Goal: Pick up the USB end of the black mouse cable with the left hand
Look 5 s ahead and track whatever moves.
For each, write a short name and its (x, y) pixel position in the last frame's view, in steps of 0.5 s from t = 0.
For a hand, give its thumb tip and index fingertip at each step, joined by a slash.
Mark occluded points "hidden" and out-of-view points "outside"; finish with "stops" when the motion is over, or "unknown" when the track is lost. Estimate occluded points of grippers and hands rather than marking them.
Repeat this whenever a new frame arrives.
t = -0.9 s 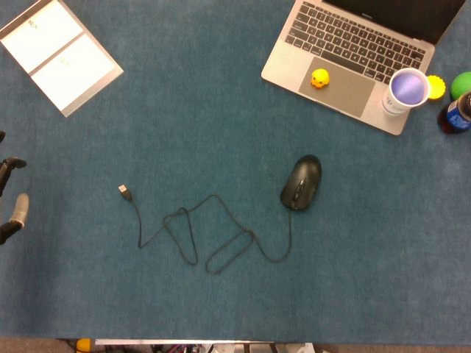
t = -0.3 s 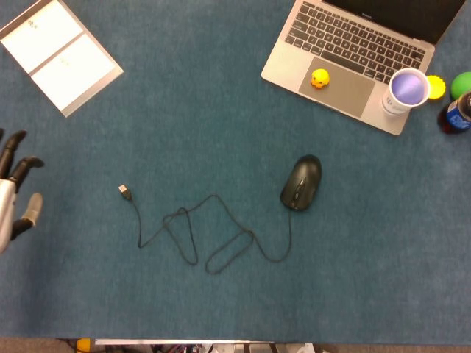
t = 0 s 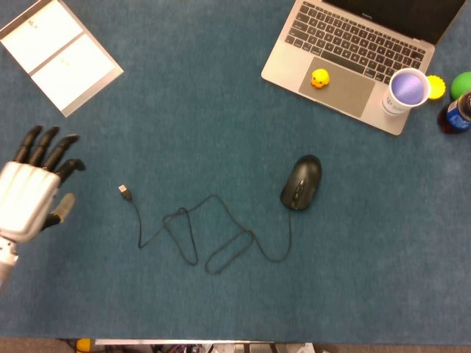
USB plug of black mouse cable: (126, 193) (126, 193) hidden (126, 193) (126, 193) (125, 194) (126, 194) (127, 193) (130, 191) (130, 188) (119, 165)
left robot hand: (70, 196)/(82, 167) (116, 204)/(136, 182) (127, 207)/(149, 188) (119, 202)/(138, 184) (116, 199)/(132, 181) (110, 199)/(123, 182) (119, 200)/(131, 184) (125, 200)/(135, 185) (130, 197)/(134, 188) (130, 195)/(133, 185) (120, 172)/(123, 160)

